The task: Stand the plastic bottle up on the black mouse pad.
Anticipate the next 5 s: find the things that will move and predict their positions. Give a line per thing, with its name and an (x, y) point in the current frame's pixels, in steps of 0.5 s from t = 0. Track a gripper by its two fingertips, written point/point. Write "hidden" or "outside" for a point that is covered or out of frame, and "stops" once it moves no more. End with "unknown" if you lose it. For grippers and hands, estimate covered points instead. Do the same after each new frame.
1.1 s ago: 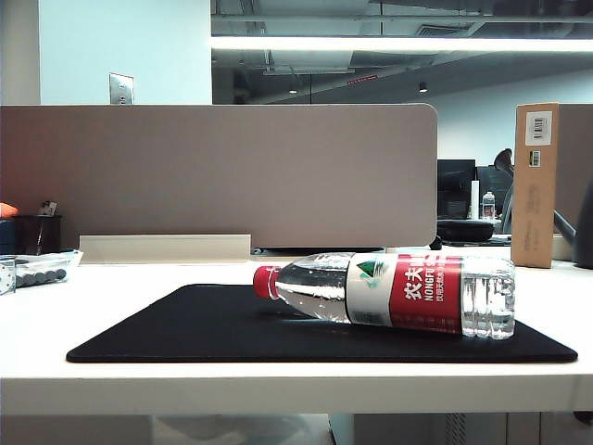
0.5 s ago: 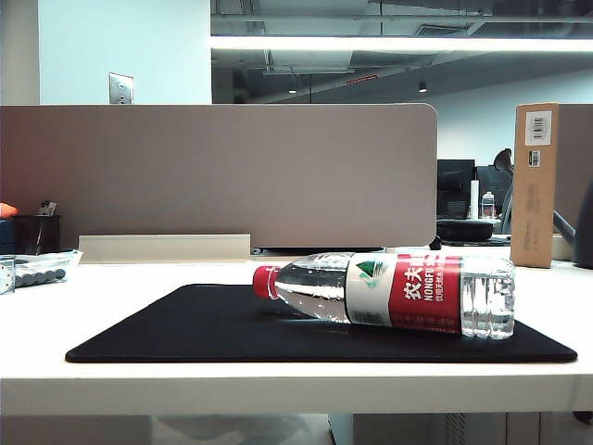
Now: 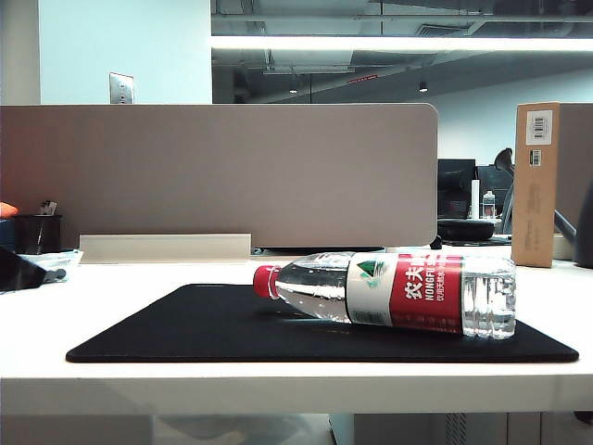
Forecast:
clear plastic water bottle with red cap and label: (393, 291) (393, 291) (393, 291) (393, 291) (370, 239) (360, 195) (376, 195) (369, 207) (366, 205) (359, 203) (359, 204)
left black gripper: (52, 277)/(53, 273) (49, 277)/(50, 272) (47, 270)/(48, 265) (42, 250)/(41, 245) (42, 249)/(41, 244) (41, 249)/(40, 244) (40, 249)/(39, 244) (41, 249)/(40, 244) (41, 249)/(40, 244) (41, 249)/(40, 244) outside
right black gripper: outside outside (385, 159)/(408, 157) (309, 291)/(354, 269) (293, 245)/(318, 233) (300, 170)/(335, 174) (341, 156)/(381, 166) (334, 168)/(379, 177) (312, 167)/(390, 181) (306, 151)/(387, 168) outside

